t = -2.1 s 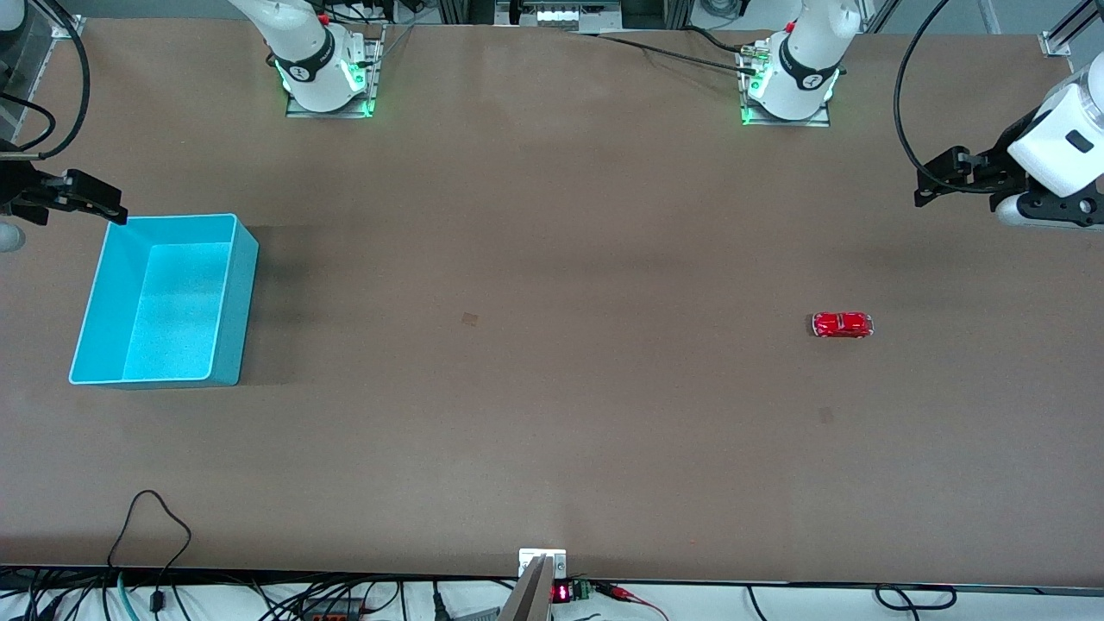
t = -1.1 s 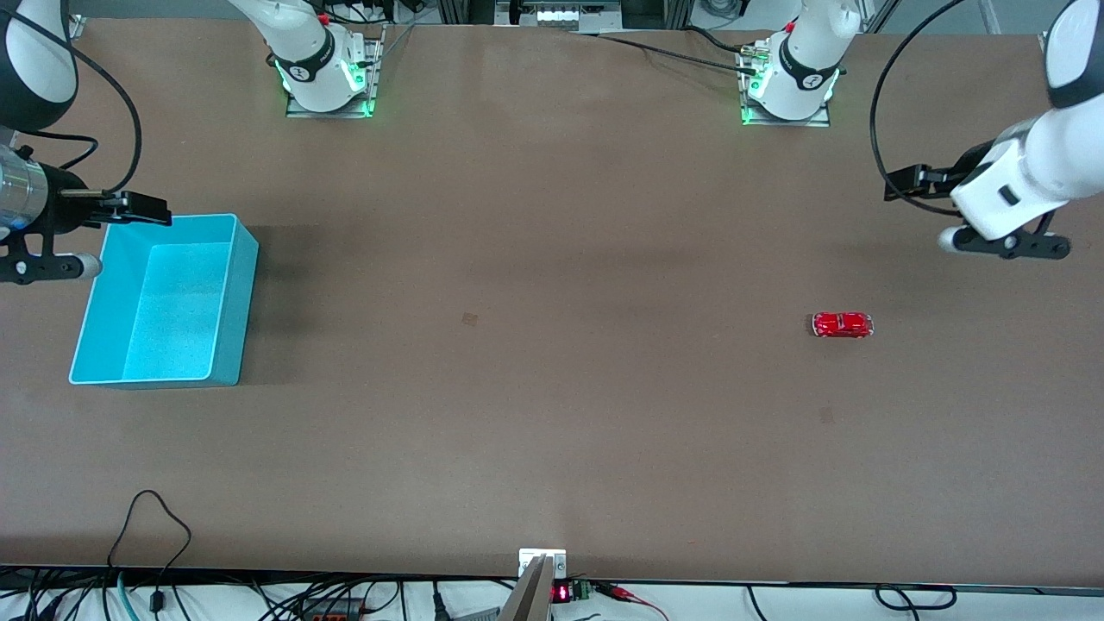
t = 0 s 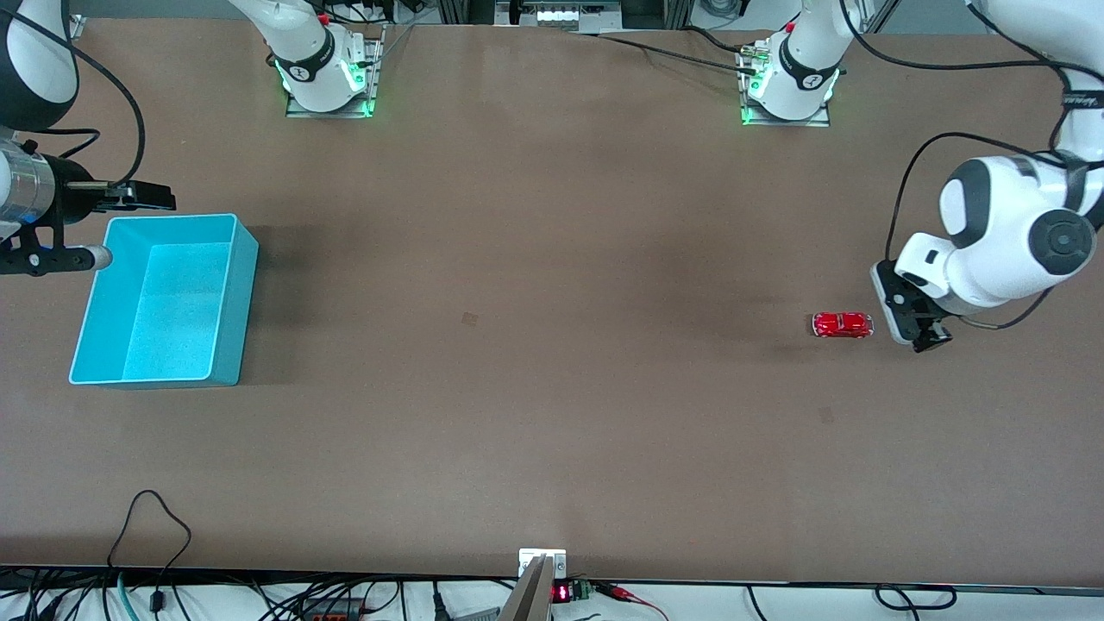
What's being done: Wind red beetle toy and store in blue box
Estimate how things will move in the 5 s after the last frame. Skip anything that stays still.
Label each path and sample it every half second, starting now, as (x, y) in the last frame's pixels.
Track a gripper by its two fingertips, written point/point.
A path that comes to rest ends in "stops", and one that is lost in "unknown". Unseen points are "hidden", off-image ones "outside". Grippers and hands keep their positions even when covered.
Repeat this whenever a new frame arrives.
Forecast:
red beetle toy car: (842, 324) (842, 324) (842, 324) (842, 324) (845, 323) (859, 323) (884, 324) (890, 324) (858, 323) (724, 315) (585, 307)
robot's left gripper: (881, 289)/(898, 336) (857, 295)/(865, 339) (846, 304)/(851, 340) (841, 313)/(843, 333) (842, 313)/(842, 332) (868, 314)/(869, 333) (885, 314)/(887, 334) (889, 314)/(891, 334) (891, 301)/(894, 343) (915, 287)/(917, 336) (935, 270)/(949, 322)

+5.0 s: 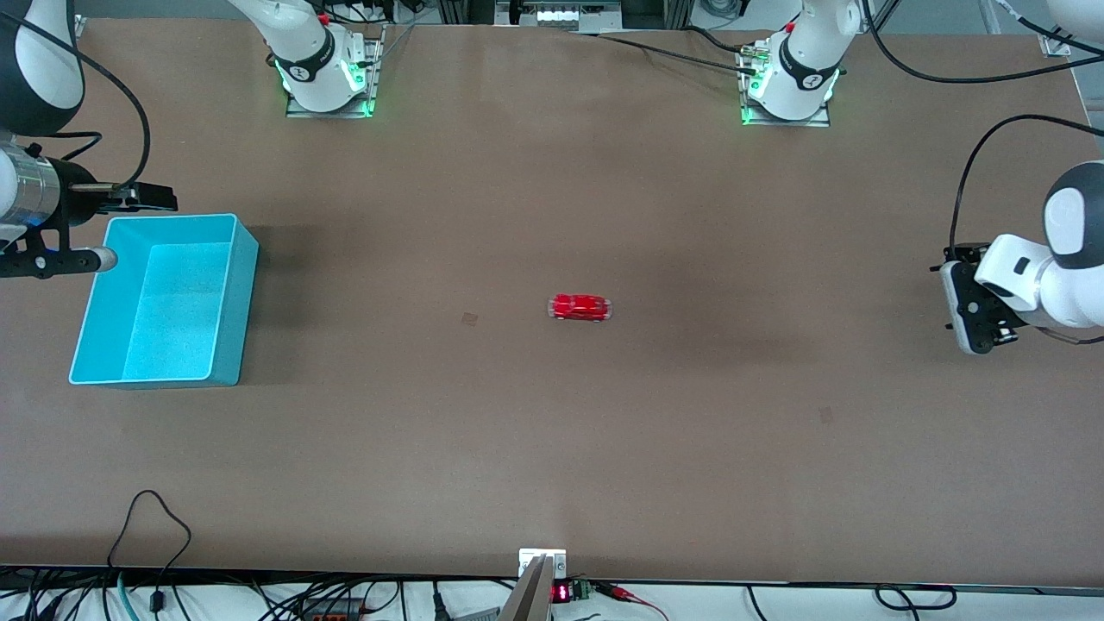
red beetle toy car: (580, 307) (485, 302) (447, 298) (447, 298) (447, 298) (447, 298) (447, 298) (447, 298) (447, 298) (444, 300) (411, 313)
robot's left gripper: (936, 268)/(950, 320) (930, 242)/(966, 288) (918, 218)/(979, 243) (910, 261)/(976, 258) (897, 218)/(963, 226) (895, 217)/(963, 226) (899, 222)/(968, 231) (900, 223)/(969, 232) stops
robot's right gripper: (108, 207)/(172, 204) (108, 207)/(171, 204) (109, 207)/(172, 203) (160, 227)/(215, 214) (305, 250)/(345, 213) (402, 259)/(419, 217) (432, 273)/(440, 231) (435, 297)/(442, 256) (446, 306)/(451, 267) (444, 307)/(447, 288) (411, 321)/(418, 301)

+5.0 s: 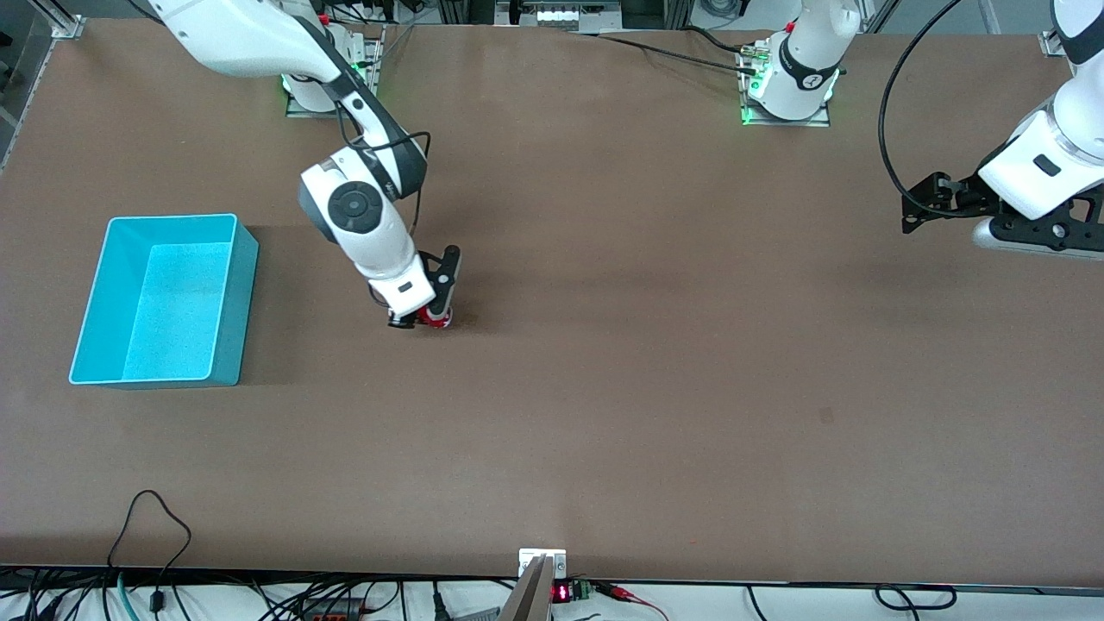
red beetle toy car: (424, 312) (292, 317) (226, 300) (184, 281) (182, 269) (183, 269) (185, 269) (192, 267) stops
robot's right gripper: (417, 320)/(424, 301) (275, 325)/(291, 307) (178, 314)/(201, 303) (169, 280)/(192, 280) (169, 265)/(191, 269) (168, 268)/(191, 270) (170, 269)/(192, 269) (164, 270)/(204, 270) (103, 271)/(160, 272) (42, 233)/(113, 231) (21, 201)/(99, 199)

